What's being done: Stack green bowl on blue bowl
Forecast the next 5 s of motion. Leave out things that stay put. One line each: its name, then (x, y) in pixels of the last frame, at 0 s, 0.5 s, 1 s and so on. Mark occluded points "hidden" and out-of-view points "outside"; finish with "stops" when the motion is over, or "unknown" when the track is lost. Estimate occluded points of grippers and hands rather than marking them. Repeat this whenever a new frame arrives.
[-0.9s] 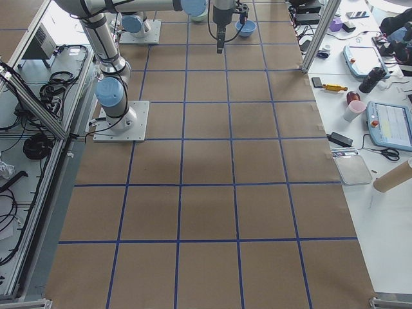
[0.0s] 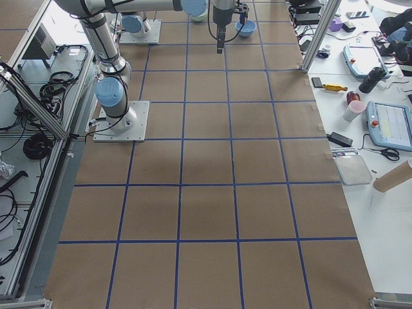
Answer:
green bowl: (198, 14) (198, 14) (198, 14) (198, 14) (198, 14) (198, 14) (198, 14) hidden hidden (243, 1) (246, 9)

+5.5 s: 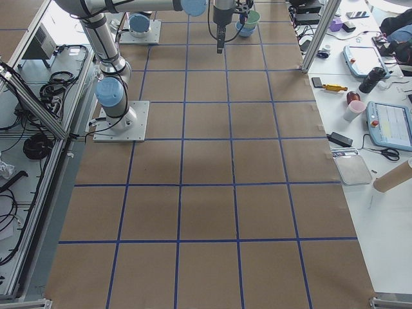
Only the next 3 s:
green bowl: (250, 19) (248, 22) (246, 25) stops

